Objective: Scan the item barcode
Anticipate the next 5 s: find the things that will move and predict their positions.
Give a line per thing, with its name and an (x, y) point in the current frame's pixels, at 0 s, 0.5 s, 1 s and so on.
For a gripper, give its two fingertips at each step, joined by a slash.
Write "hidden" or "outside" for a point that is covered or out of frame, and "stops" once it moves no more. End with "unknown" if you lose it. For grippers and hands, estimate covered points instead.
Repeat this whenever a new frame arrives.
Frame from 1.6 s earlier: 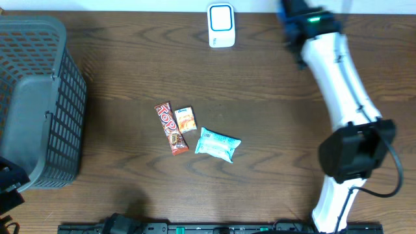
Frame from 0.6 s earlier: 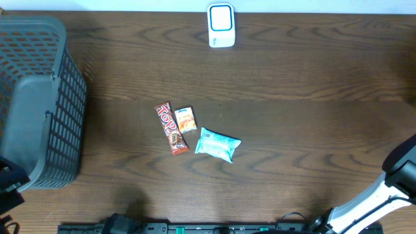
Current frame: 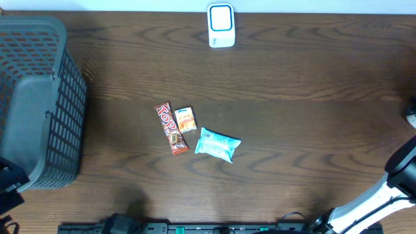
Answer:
light blue wipes packet: (218, 145) (218, 145) (218, 145) (218, 145) (218, 145) (217, 145) (211, 147) (208, 152) (207, 144) (206, 132) (205, 110)
robot's right gripper: outside outside (374, 36)/(401, 59) (222, 106)/(254, 98) (214, 136)/(244, 133) (222, 136)/(246, 136) (213, 151)/(231, 149) (217, 149)/(217, 149) (229, 137)/(229, 137) (224, 136)/(224, 136) (219, 124)/(219, 124)

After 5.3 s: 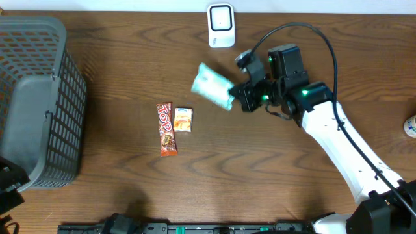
light blue wipes packet: (214, 86) (231, 36) (234, 5) (228, 9) (227, 16) (227, 24) (265, 58) (309, 93) stops
robot's right gripper: (230, 90)/(230, 90) (245, 42)/(245, 42) (249, 12)/(249, 12) (235, 8)/(235, 8) (225, 23)/(225, 23) (232, 36)/(232, 36) (276, 45)/(276, 45) (356, 84)/(356, 84) (318, 77)/(348, 89) (297, 87)/(321, 103) (301, 91)/(316, 115)

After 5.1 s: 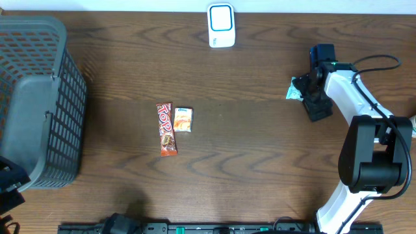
light blue wipes packet: (309, 93) (309, 93) (309, 93) (322, 100) (339, 108) (349, 112) (349, 112) (352, 113) (368, 118) (383, 124) (386, 123)
robot's right gripper: (301, 89)/(314, 115) (308, 85)/(307, 113) (314, 84)/(309, 111) (314, 88)/(313, 97) (363, 106)/(363, 115) (389, 102)/(394, 131) (342, 80)/(342, 80) (328, 103)/(328, 103) (368, 120)/(368, 120) (377, 117)/(381, 122) (286, 73)/(316, 82)

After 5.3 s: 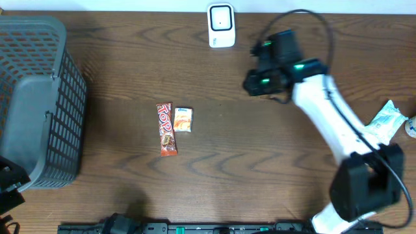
small orange tissue pack: (183, 120) (183, 120) hidden hidden (195, 122) stops
robot's right gripper: (242, 84)/(244, 84) (177, 106)/(177, 106) (171, 117)/(171, 117) (187, 135)/(187, 135) (195, 119)/(195, 119) (190, 118)/(190, 118) (192, 118)/(192, 118) (203, 120)/(203, 120) (203, 119)/(203, 119) (205, 120)/(205, 120) (188, 111)/(220, 113)

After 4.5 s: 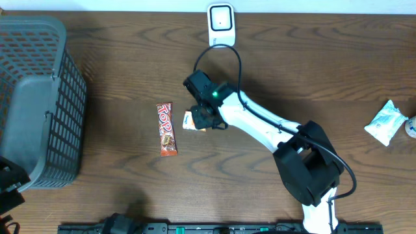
small orange tissue pack: (195, 122) (195, 122) (195, 122) (197, 122) (208, 122) (219, 123) (224, 120) (229, 116) (225, 66) hidden (216, 5)
robot's right gripper: (205, 120)/(205, 120) (188, 111)/(220, 113) (183, 115)/(213, 119) (183, 120)/(209, 124) (195, 125)/(211, 127) (211, 124)/(227, 125) (228, 127)/(243, 128) (224, 116)/(234, 116) (220, 64)/(230, 63) (219, 4)/(230, 2) (212, 11)/(223, 8)

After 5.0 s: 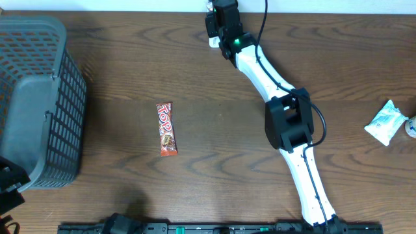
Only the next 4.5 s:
small orange tissue pack: (216, 5) hidden hidden (359, 79) (374, 100) stops
robot's right gripper: (212, 11)/(223, 8) (219, 16)/(230, 13) (283, 48)/(293, 45) (367, 78)/(379, 80) (377, 81)/(407, 95) (293, 33)/(325, 42) (184, 98)/(212, 87) (154, 129)/(178, 120) (156, 131)/(174, 125) (162, 127)/(176, 122)

